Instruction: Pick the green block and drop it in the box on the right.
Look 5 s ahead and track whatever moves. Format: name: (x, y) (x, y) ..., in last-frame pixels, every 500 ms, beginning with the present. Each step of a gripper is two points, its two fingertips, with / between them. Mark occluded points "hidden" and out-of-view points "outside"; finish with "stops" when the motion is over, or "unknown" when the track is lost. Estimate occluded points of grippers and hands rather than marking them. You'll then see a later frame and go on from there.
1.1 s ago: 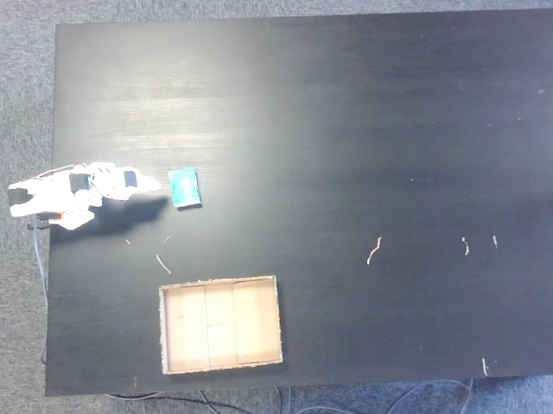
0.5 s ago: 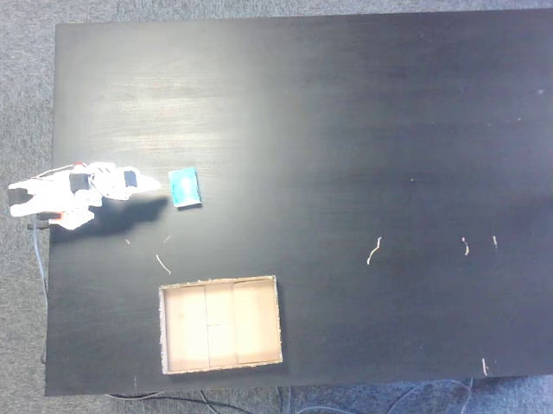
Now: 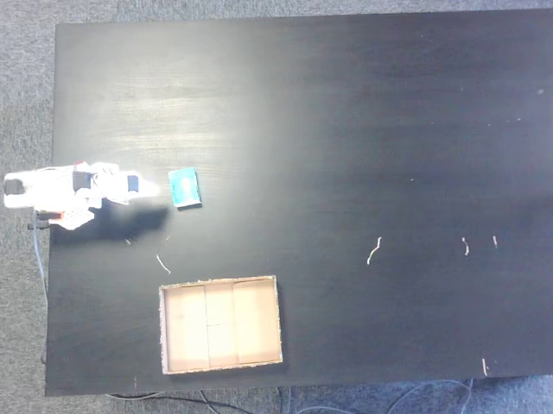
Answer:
blue-green block: (185, 187) (185, 187) (182, 189) (181, 282) (198, 338) (222, 340) stops
gripper: (163, 191)/(163, 191) (170, 202)/(131, 199) (171, 191)/(154, 194) (179, 285)/(172, 283) (203, 335)/(187, 327) (182, 230)/(167, 232) (169, 182)/(169, 182) (165, 186)/(165, 186) stops

